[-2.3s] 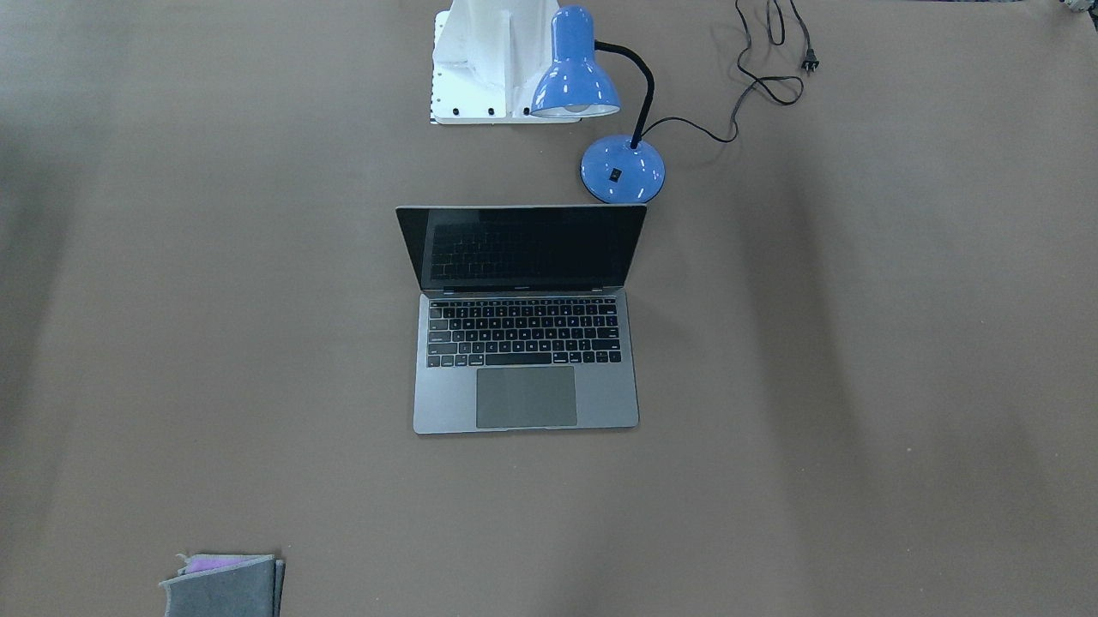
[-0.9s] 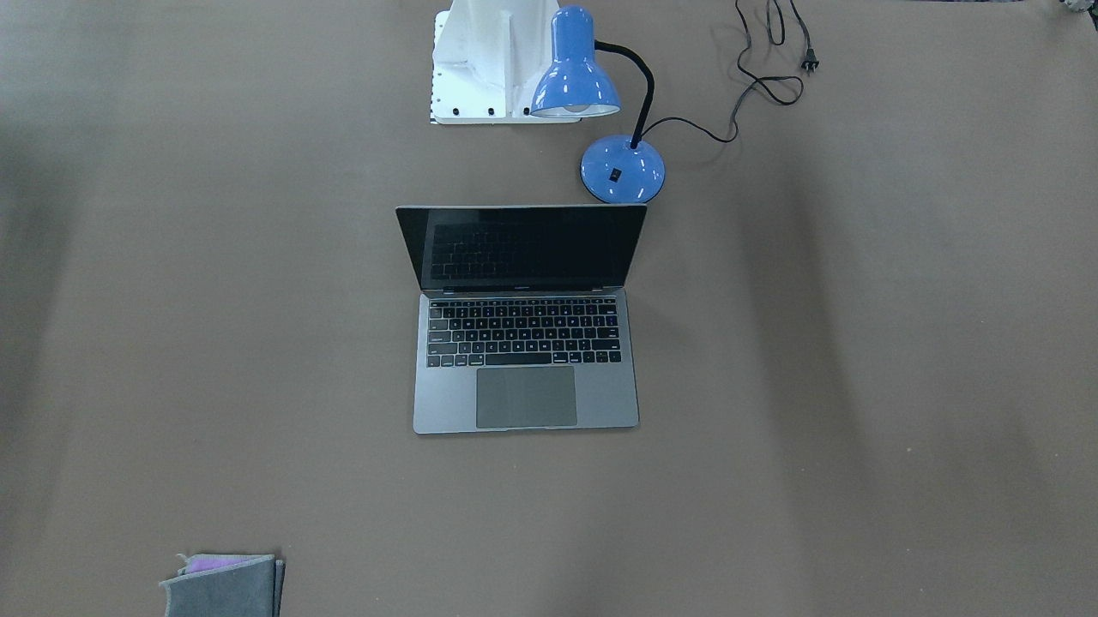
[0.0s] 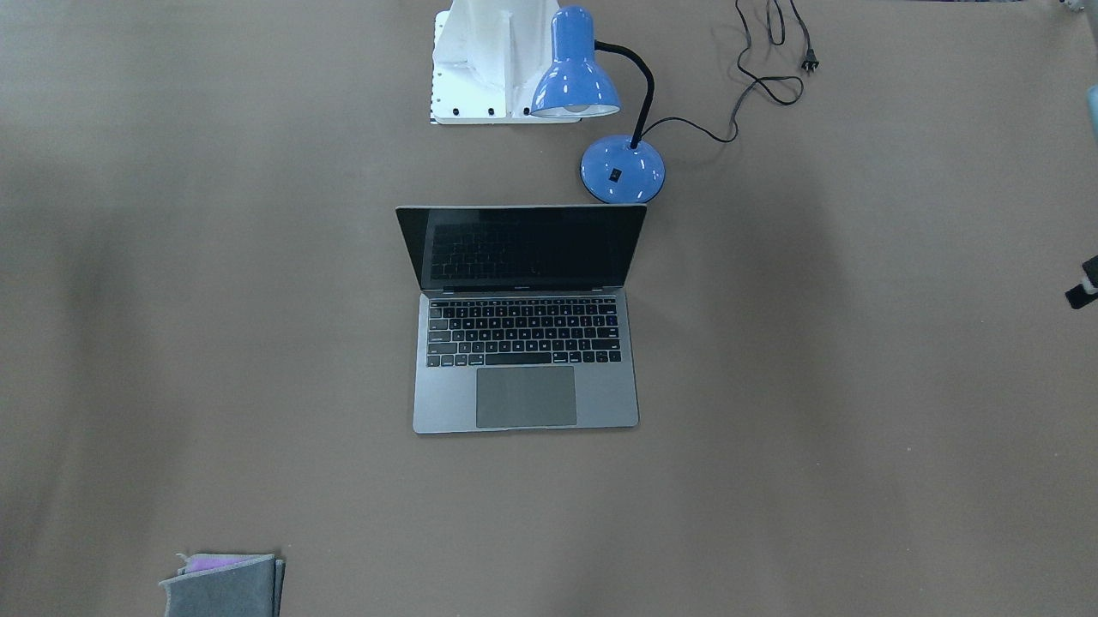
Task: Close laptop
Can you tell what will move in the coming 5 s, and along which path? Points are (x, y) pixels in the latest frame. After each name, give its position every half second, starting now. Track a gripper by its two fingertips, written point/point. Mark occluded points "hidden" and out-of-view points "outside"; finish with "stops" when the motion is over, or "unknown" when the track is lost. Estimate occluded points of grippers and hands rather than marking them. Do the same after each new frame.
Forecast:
silver laptop: (523, 320) (523, 320) (523, 320) (523, 320) (523, 320) (523, 320) (523, 324) (524, 342) (525, 360) stops
robot's left gripper: outside/(1072, 305) (927, 312)/(870, 309) (789, 264)/(736, 259) (711, 234)/(695, 231) (667, 210)/(667, 210) (620, 189)/(620, 189) (580, 194)/(580, 194) (587, 237)/(587, 237) (587, 288)/(587, 288) (586, 326)/(586, 326) (589, 361)/(589, 361)
robot's right gripper: outside (176, 301)/(109, 304) (295, 254)/(241, 261) (334, 213)/(324, 217) (365, 189)/(365, 189) (415, 181)/(415, 181) (440, 202)/(440, 202) (463, 241)/(463, 241) (479, 286)/(479, 286) (496, 357)/(496, 357) (484, 393)/(484, 393)

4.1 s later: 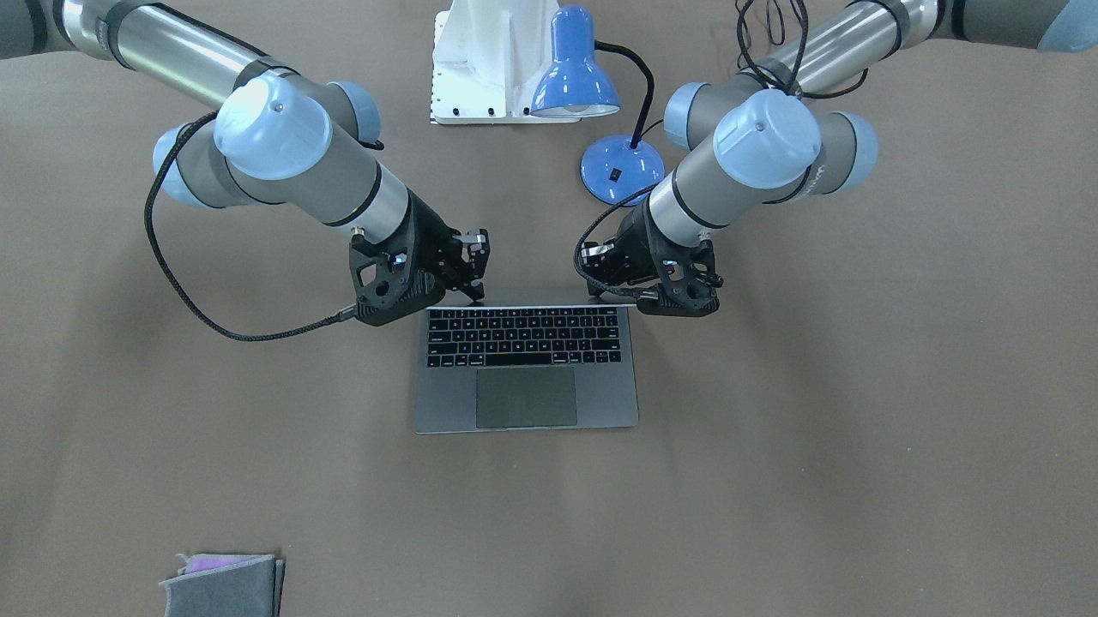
robot's left gripper: (587, 292)/(587, 292) (586, 331)/(586, 331) (590, 363)/(590, 363) (597, 382)/(597, 382) (603, 391)/(603, 391) (596, 392)/(596, 392) (609, 375)/(570, 376) (788, 384)/(726, 393) (1019, 360)/(952, 364) outside/(1042, 323) outside/(1076, 305)
robot's right gripper: (482, 293)/(482, 293) (496, 362)/(496, 362) (482, 395)/(482, 395) (481, 402)/(481, 402) (488, 404)/(488, 404) (475, 412)/(475, 412) (399, 403)/(389, 405) (246, 396)/(179, 403) (48, 355)/outside outside outside

